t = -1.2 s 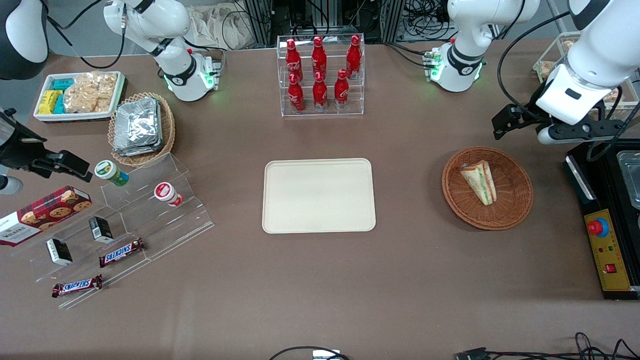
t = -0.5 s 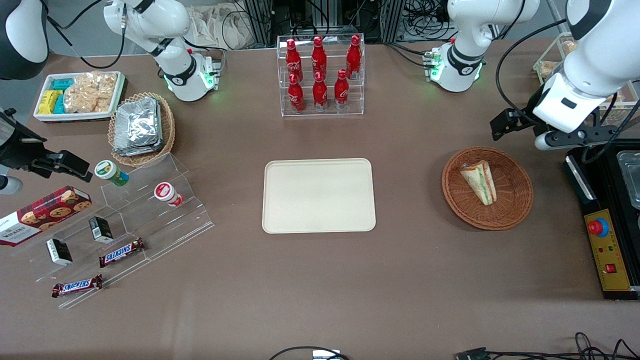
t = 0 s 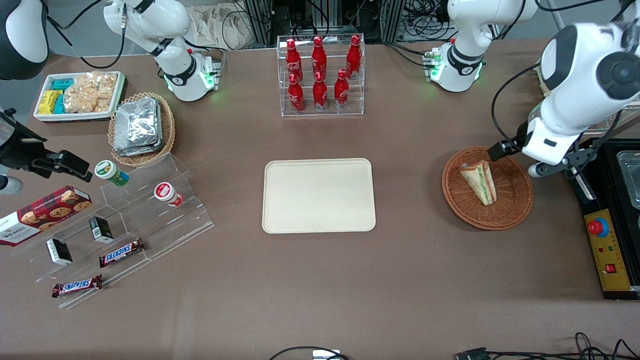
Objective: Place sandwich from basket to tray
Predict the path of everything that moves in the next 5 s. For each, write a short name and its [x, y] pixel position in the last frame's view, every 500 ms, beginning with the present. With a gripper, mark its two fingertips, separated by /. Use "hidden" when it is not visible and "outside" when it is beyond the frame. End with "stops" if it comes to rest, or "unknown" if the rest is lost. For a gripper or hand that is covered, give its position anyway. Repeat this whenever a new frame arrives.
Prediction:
wrapped triangular sandwich: [480, 182] [480, 182] [480, 182] [480, 182] [491, 173] [513, 155] [486, 143] [396, 138] [362, 157] [358, 180] [356, 188]
gripper: [494, 159]/[526, 149] [483, 176]/[508, 164] [468, 179]/[491, 168] [468, 178]/[488, 169] [476, 173]/[484, 169] [507, 144]/[514, 142] [497, 126]/[504, 125] [388, 115]/[395, 114] [354, 141]/[360, 141] [354, 167]/[359, 168] [354, 177]/[359, 177]

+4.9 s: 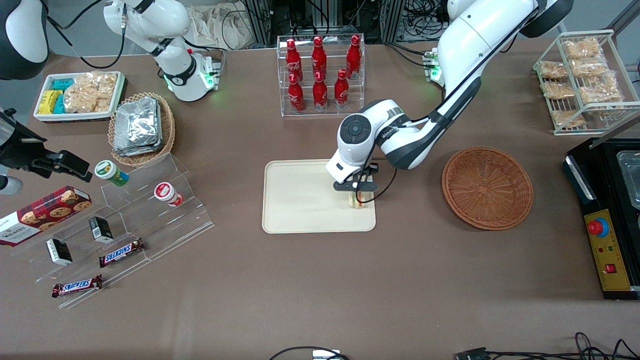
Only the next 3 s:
gripper: [354, 176]/[359, 176] [353, 178]/[362, 178] [345, 178]/[371, 177] [363, 172]/[394, 167] [426, 171]/[461, 164] [503, 151]/[540, 145] [534, 134]/[573, 130]

